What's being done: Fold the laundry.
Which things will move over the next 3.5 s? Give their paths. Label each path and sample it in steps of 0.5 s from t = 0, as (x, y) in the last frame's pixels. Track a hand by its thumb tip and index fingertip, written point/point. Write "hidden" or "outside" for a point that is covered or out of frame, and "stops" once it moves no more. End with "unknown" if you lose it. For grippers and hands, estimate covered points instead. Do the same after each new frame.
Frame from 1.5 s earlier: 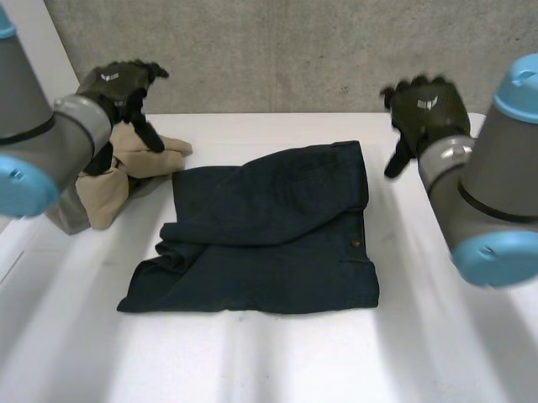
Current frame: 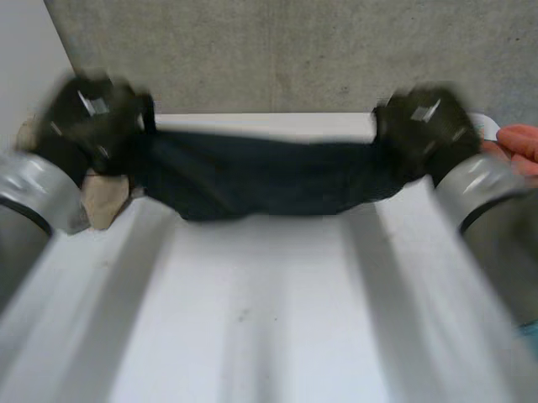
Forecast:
dark shorts: (265, 173) (273, 142) (282, 111) (317, 256) (345, 277) (345, 271) (298, 176) (288, 74)
left robot hand: (140, 149)/(151, 131) (151, 106)/(164, 88) (162, 64)/(177, 44) (193, 383)/(216, 357) (180, 363)/(220, 287) (208, 392)/(240, 327) (111, 113)/(126, 83) outside
right robot hand: (389, 160)/(378, 143) (410, 129)/(401, 112) (431, 97)/(423, 81) (440, 311)/(419, 280) (454, 297)/(436, 266) (454, 289)/(438, 257) (496, 146)/(476, 133) outside

